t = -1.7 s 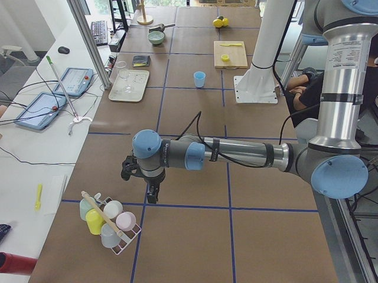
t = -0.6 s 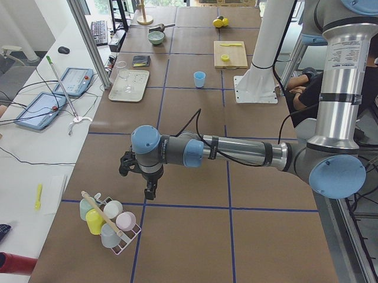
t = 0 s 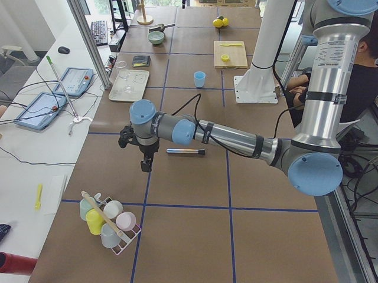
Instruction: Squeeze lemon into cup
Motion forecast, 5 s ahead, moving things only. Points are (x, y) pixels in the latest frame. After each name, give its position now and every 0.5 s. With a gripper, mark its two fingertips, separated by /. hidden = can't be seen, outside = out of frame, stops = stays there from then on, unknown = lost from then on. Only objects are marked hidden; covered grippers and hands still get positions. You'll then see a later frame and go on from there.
robot's left gripper: (149, 172)/(156, 154) (155, 153)/(160, 137) (158, 153)/(162, 137) stops
robot's right gripper: (184, 8)/(184, 4) (183, 18)/(185, 14) (193, 31)/(195, 27) (210, 49)/(211, 44) (220, 57)/(221, 51) (225, 60)/(225, 53) stops

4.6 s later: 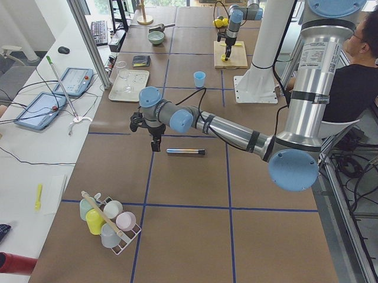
yellow lemon slice: (225, 57) (222, 52) (220, 48) (217, 44) (208, 52) (199, 61) (196, 67) (200, 70) hidden hidden hidden
robot's left gripper: (158, 151)/(162, 135) (158, 150)/(162, 135) (158, 151)/(162, 135) (158, 151)/(161, 136) (158, 153)/(161, 137) (157, 155)/(161, 139) (157, 156)/(160, 140) (157, 156)/(160, 140) (157, 157)/(160, 141) (157, 156)/(161, 140) (168, 149)/(170, 134)
robot's right gripper: (226, 60)/(226, 56) (226, 59)/(226, 55) (225, 55)/(225, 52) (218, 45)/(219, 42) (206, 52)/(208, 49) (196, 65)/(198, 62) (196, 68)/(198, 64) (201, 71)/(202, 67) (200, 71)/(203, 64) (197, 67)/(201, 60) (191, 50)/(194, 42)

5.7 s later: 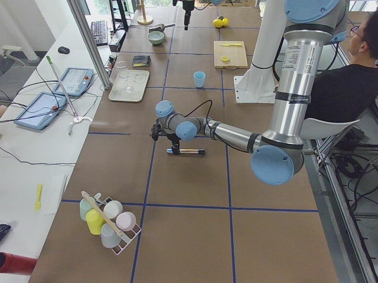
steel muddler with black tip: (185, 152) (185, 152) (184, 149) (179, 140) (175, 132) (172, 112) (171, 85) (175, 67) (180, 55) (188, 57) (190, 59)
robot's left gripper: (178, 154)/(179, 141) (178, 156)/(179, 144) (178, 157)/(179, 146) (179, 154)/(179, 150) (173, 138)/(174, 134) (161, 110)/(163, 106) (164, 83)/(166, 80) (165, 64)/(167, 61) (174, 51)/(177, 47) (184, 55)/(187, 52) (189, 57)/(191, 54)
robot's right gripper: (186, 30)/(188, 24) (187, 28)/(188, 23) (187, 27)/(188, 22) (186, 26)/(188, 21) (186, 25)/(187, 20) (186, 22)/(188, 17) (185, 16)/(187, 12) (187, 7)/(188, 1) (189, 1)/outside stops

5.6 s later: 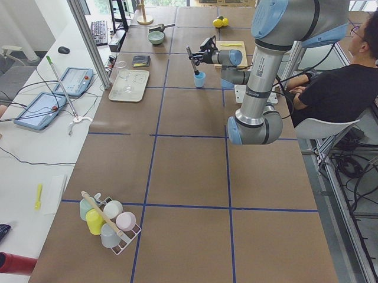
steel muddler with black tip: (193, 61) (194, 64) (194, 66) (194, 67) (189, 65) (184, 63) (187, 75) (193, 93) (197, 110) (193, 124) (190, 138)
robot's left gripper: (189, 58)/(191, 55) (190, 62)/(193, 60) (191, 65)/(193, 63) (191, 62)/(193, 60) (189, 49)/(192, 46) (179, 52)/(182, 49) (179, 75)/(182, 72) (189, 98)/(191, 94) (190, 114)/(191, 109) (190, 138)/(191, 133) (185, 153)/(186, 149)

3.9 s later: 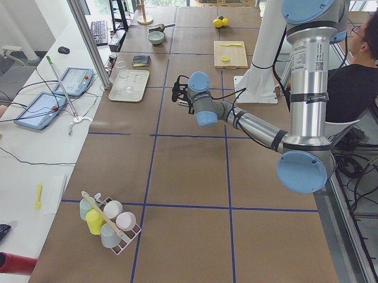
steel muddler with black tip: (197, 107) (194, 121) (191, 135) (188, 149) (186, 147) (187, 148) (188, 149) (188, 149) (188, 149) hidden hidden
robot's left gripper: (190, 109)/(191, 104) (190, 132)/(190, 128) (187, 151)/(187, 147) (181, 152)/(182, 148) (179, 149)/(179, 145) (180, 150)/(180, 146) (181, 153)/(181, 145) (176, 148)/(177, 135) (157, 143)/(160, 129) (152, 165)/(157, 149) (156, 192)/(163, 173)
robot's right gripper: outside outside outside outside outside outside outside outside (192, 1)/outside (190, 5)/(191, 0) (190, 5)/(191, 0)

